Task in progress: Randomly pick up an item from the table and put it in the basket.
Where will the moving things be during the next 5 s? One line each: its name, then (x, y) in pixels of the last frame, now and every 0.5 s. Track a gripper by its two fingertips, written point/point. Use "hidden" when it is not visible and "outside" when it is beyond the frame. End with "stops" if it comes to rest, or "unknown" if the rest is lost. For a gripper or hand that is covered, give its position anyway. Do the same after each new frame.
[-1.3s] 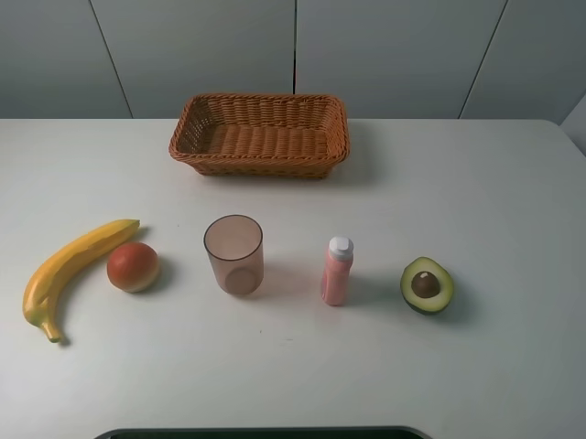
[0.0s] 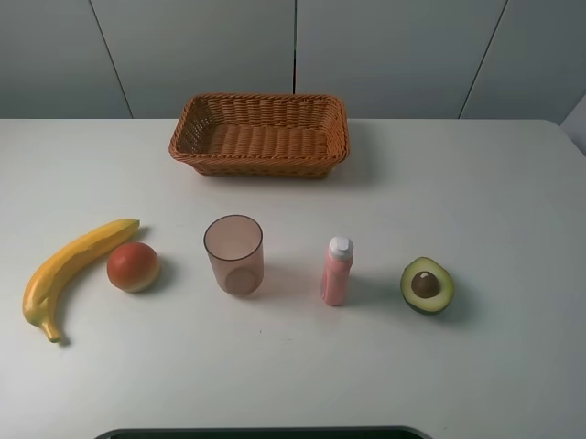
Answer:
avocado half: (427, 285) (427, 285) (427, 285) (427, 285) (427, 285) (427, 285) (427, 286) (426, 280) (413, 184) (352, 62) (309, 79)
black robot gripper: outside outside outside outside outside (388, 297)/(458, 290) (393, 299)/(454, 292) (398, 295)/(447, 287) (384, 197)/(434, 189) (326, 73)/(370, 65) (287, 90)/(324, 82)

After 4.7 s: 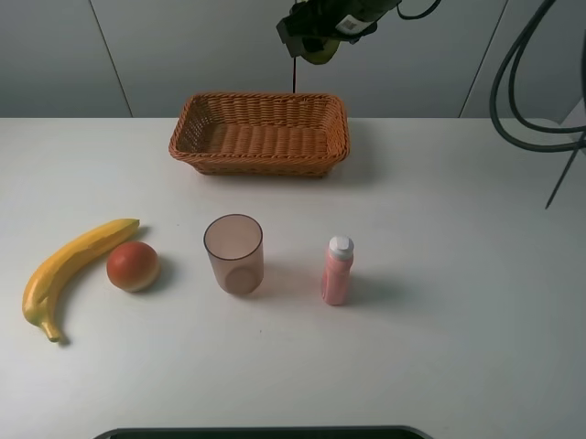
avocado half: (318, 44) (303, 103) (302, 104) (309, 126) (310, 132) stops
black robot gripper: (294, 55)/(333, 47) (282, 115)/(317, 108) (281, 117)/(316, 109) (278, 124)/(325, 112) outside outside outside outside outside outside outside

